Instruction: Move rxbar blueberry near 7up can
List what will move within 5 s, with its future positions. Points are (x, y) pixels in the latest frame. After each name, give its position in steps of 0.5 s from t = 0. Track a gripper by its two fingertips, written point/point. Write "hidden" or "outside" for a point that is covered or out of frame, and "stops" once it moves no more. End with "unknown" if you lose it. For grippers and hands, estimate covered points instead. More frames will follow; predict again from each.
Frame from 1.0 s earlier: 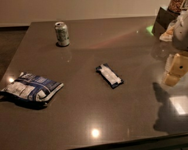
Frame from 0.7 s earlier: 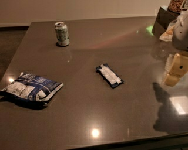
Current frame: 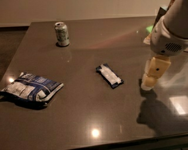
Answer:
blue and white snack bar: (110, 76) (110, 76) (110, 76) (110, 76) (110, 76) (110, 76) (109, 75) (107, 72) (102, 64) (99, 60) (94, 53)
robot gripper: (146, 88)/(145, 42) (129, 89)/(134, 51) (115, 91)/(122, 59) (106, 92)/(117, 64) (103, 92)/(114, 67) (104, 86)/(113, 69) (105, 81)/(111, 71) (104, 76)/(109, 69) (99, 69)/(103, 62) (95, 63)/(100, 57) (90, 56)/(95, 50)

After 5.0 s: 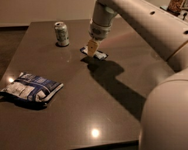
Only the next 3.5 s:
blue and white snack bar: (94, 53) (87, 51) (81, 50) (75, 49) (72, 49) (71, 48) stops
robot gripper: (90, 56)/(95, 50) (84, 54)/(88, 48) (78, 53)/(82, 47) (73, 52)/(76, 46) (70, 52)/(73, 46) (68, 51)/(72, 45) (67, 53)/(72, 44) (65, 56)/(73, 43)

